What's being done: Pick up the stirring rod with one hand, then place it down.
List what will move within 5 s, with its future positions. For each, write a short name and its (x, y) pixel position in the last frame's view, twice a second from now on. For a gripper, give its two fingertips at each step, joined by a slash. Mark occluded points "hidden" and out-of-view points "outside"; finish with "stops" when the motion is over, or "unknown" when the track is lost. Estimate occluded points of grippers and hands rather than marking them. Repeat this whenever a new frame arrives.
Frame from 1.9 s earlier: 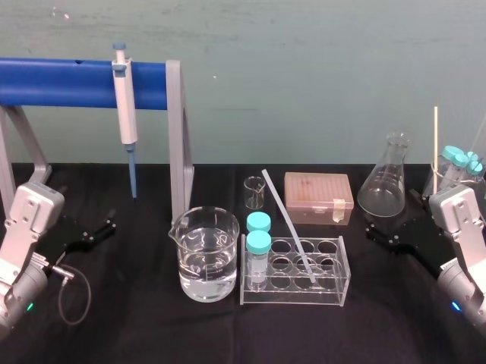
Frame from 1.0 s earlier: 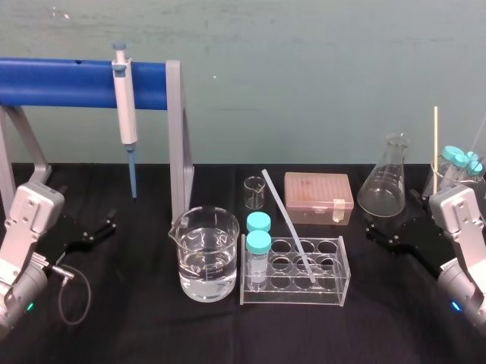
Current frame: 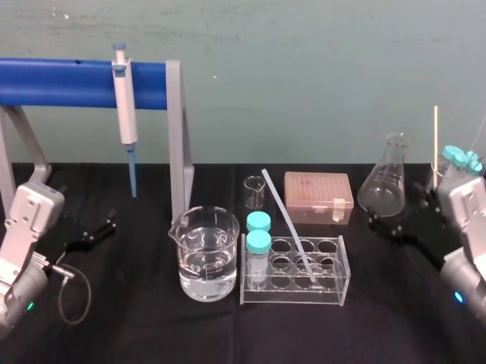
white translucent stirring rod: (289, 226) (289, 226) (289, 226) (289, 226) (289, 226) (289, 226) (289, 226) (295, 208) (320, 158) (343, 120) (354, 108)
robot's right gripper: (368, 207)/(411, 187) (316, 159)/(353, 142) (254, 179)/(284, 161) (242, 199)/(271, 179) (243, 198)/(269, 179) (250, 192)/(263, 184) (258, 189)/(260, 187) (269, 169)/(272, 167) (293, 149)/(296, 147) (344, 52)/(348, 50) (347, 60)/(350, 58)

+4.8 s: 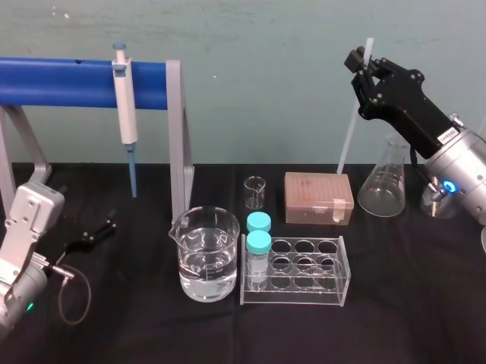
white translucent stirring rod: (355, 106) (352, 111) (350, 116) (347, 119) (347, 120) (347, 121) (346, 122) (337, 140) (328, 158) (319, 174) (310, 187)
robot's right gripper: (348, 56)/(351, 54) (343, 64)/(347, 62) (340, 67)/(343, 65) (336, 69)/(340, 68) (336, 70)/(339, 69) (337, 71)/(340, 70) (336, 72)/(339, 71) (335, 75)/(339, 73) (321, 95)/(324, 93) (302, 136)/(305, 134) (292, 147)/(295, 145)

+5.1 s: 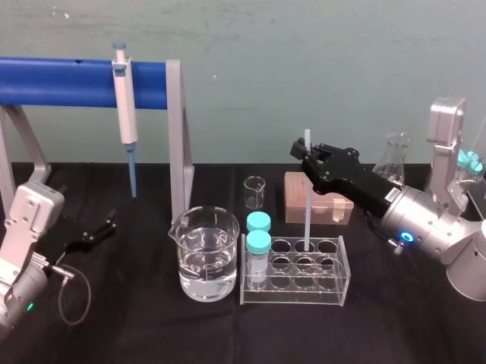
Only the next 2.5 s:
white translucent stirring rod: (308, 190) (304, 201) (300, 213) (300, 216) (294, 223) (292, 224)
robot's right gripper: (291, 147)/(294, 145) (285, 160)/(288, 158) (283, 173)/(286, 171) (283, 177)/(286, 175) (275, 178)/(288, 169) (272, 178)/(298, 161)

